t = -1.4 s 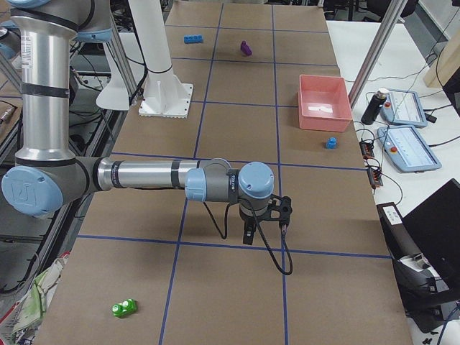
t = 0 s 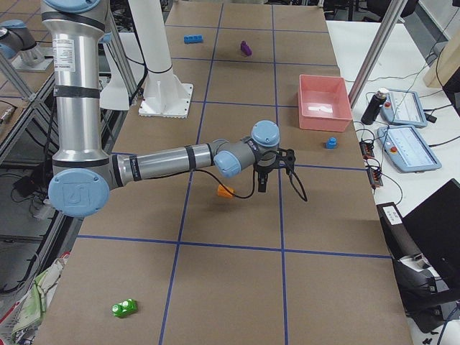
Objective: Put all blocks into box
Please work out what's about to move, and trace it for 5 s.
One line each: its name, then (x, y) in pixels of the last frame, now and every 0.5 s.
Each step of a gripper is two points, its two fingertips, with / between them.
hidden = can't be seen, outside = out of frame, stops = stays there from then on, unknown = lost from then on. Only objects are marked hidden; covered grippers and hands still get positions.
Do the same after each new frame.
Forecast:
orange block: (226, 191) (226, 190) (226, 189) (226, 188) (227, 182) (243, 164) (267, 140) (291, 116) (312, 97) (322, 90) (324, 90)
robot's left gripper: outside outside/(263, 1) outside/(262, 1) outside/(262, 1) outside/(261, 2) (264, 9)/(261, 13) (260, 26)/(254, 31) (255, 35)/(246, 41) (251, 40)/(242, 46) (248, 44)/(239, 49) (248, 45)/(240, 50)
robot's right gripper: (263, 169)/(262, 190) (247, 174)/(244, 192) (233, 177)/(230, 195) (227, 182)/(226, 193) (227, 181)/(225, 188) (241, 169)/(239, 176) (265, 148)/(264, 155) (292, 112)/(291, 119) (314, 92)/(313, 98) (324, 85)/(323, 91) (325, 89)/(324, 94)

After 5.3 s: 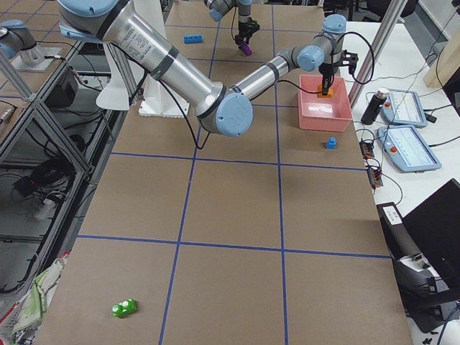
orange block: (325, 91) (328, 91) (329, 93) (323, 101) (317, 110) (313, 115) hidden hidden hidden hidden hidden
purple block: (246, 48) (244, 48) (244, 47) (250, 40) (257, 34) (270, 35) (292, 50) (315, 64) (320, 77) (315, 89) (311, 101)
robot's left gripper: (247, 46)/(240, 51) (245, 48)/(239, 51) (240, 46)/(237, 48) (242, 38)/(239, 39) (249, 32)/(247, 33) (263, 31)/(262, 32) (291, 41)/(291, 42) (314, 64)/(314, 65) (317, 78)/(317, 81) (313, 82)/(314, 86) (313, 80)/(313, 87)
robot's right gripper: (326, 90)/(325, 95) (328, 89)/(327, 95) (330, 90)/(329, 95) (324, 101)/(324, 106) (322, 96)/(322, 108) (325, 97)/(326, 111) (327, 126)/(332, 140) (326, 142)/(333, 157) (329, 141)/(334, 156) (330, 134)/(333, 148) (330, 135)/(333, 147)

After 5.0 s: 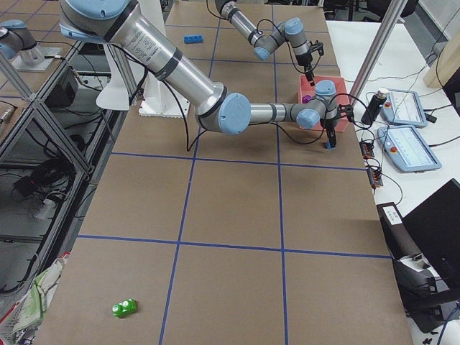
small blue block: (331, 143) (331, 143) (332, 141) (338, 123) (344, 104) (334, 110) (325, 115) stops
robot's left gripper: (313, 80)/(313, 87) (313, 77)/(314, 85) (313, 74)/(313, 82) (311, 67)/(311, 75) (302, 44)/(302, 51) (280, 32)/(278, 41) (263, 24)/(260, 33) (247, 17)/(245, 26) (230, 24)/(231, 32) (213, 34)/(213, 43) (205, 30)/(204, 39)
robot's right gripper: (330, 135)/(333, 147) (328, 139)/(331, 150) (329, 143)/(331, 149) (339, 134)/(341, 139) (343, 103)/(344, 108) (332, 97)/(333, 102) (325, 90)/(327, 103) (325, 79)/(324, 93) (307, 94)/(307, 108) (285, 126)/(289, 141) (274, 142)/(279, 157)

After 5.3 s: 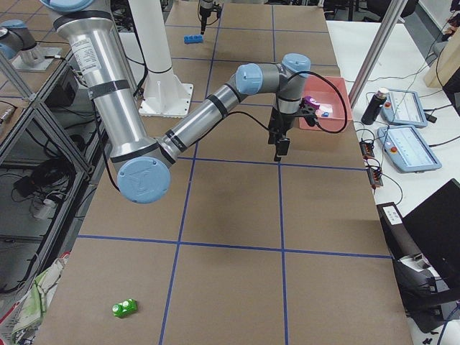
long blue block: (193, 39) (193, 39) (193, 39) (192, 37) (189, 35) (190, 32) (198, 30) (219, 39) (239, 38) (255, 41) (272, 46)
robot's left gripper: (203, 29)/(202, 37) (198, 38)/(197, 46) (197, 38)/(196, 46) (196, 39)/(195, 46) (194, 42)/(193, 44) (190, 33)/(190, 35) (200, 34)/(200, 35) (221, 42)/(222, 43) (242, 40)/(243, 41) (254, 41)/(255, 42) (273, 47)/(276, 48)
robot's right gripper: (271, 145)/(277, 161) (265, 153)/(272, 169) (264, 155)/(272, 171) (264, 156)/(272, 172) (263, 157)/(271, 173) (255, 168)/(262, 185) (232, 195)/(237, 215) (193, 232)/(197, 255) (164, 272)/(168, 297) (138, 286)/(140, 312) (124, 290)/(126, 317)

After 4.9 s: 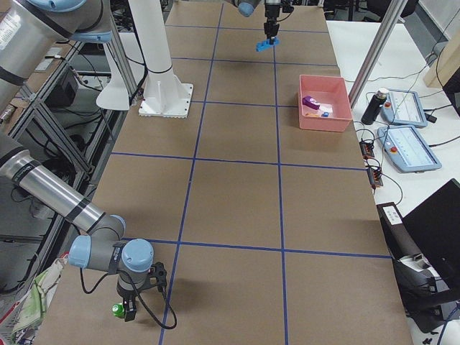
long blue block: (267, 45) (291, 52) (312, 62) (319, 82) (314, 107) (314, 112) hidden hidden hidden (314, 112) (314, 112)
green block: (124, 308) (124, 308) (124, 309) (128, 307) (143, 302) (198, 285) (269, 237) (298, 194) (310, 152) (323, 110) (321, 104)
robot's left gripper: (269, 46)/(271, 47) (292, 54)/(296, 55) (310, 59)/(314, 60) (324, 70)/(329, 70) (316, 77)/(328, 76) (312, 77)/(326, 77) (307, 75)/(321, 76) (309, 58)/(322, 60) (306, 31)/(314, 37) (294, 9)/(296, 19) (292, 6)/(294, 15)
robot's right gripper: (125, 289)/(127, 316) (128, 293)/(130, 320) (128, 301)/(128, 316) (129, 303)/(129, 313) (142, 295)/(143, 305) (198, 281)/(201, 292) (271, 238)/(277, 247) (313, 175)/(317, 182) (328, 124)/(329, 130) (330, 97)/(331, 102) (322, 94)/(323, 99)

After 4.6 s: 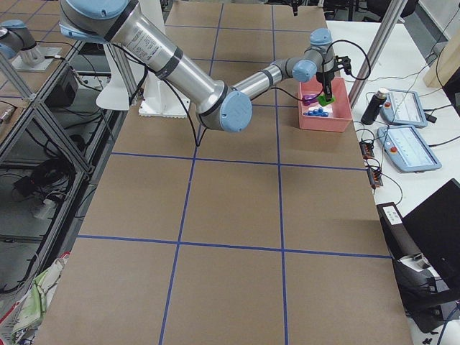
green block: (326, 99) (319, 105) (311, 111) stops
robot's left gripper: (293, 8)/(295, 17) (292, 6)/(294, 15) (290, 7)/(292, 15) (284, 8)/(284, 17) (270, 5)/(267, 12) (256, 2)/(253, 9) outside/(249, 1) outside outside stops
robot's right gripper: (328, 96)/(329, 101) (321, 90)/(323, 100) (324, 87)/(327, 100) (322, 111)/(328, 127) (296, 173)/(305, 192) (259, 212)/(263, 235) (238, 224)/(238, 249) (234, 226)/(233, 252) (244, 220)/(244, 246) (252, 211)/(253, 238) (253, 205)/(253, 232)

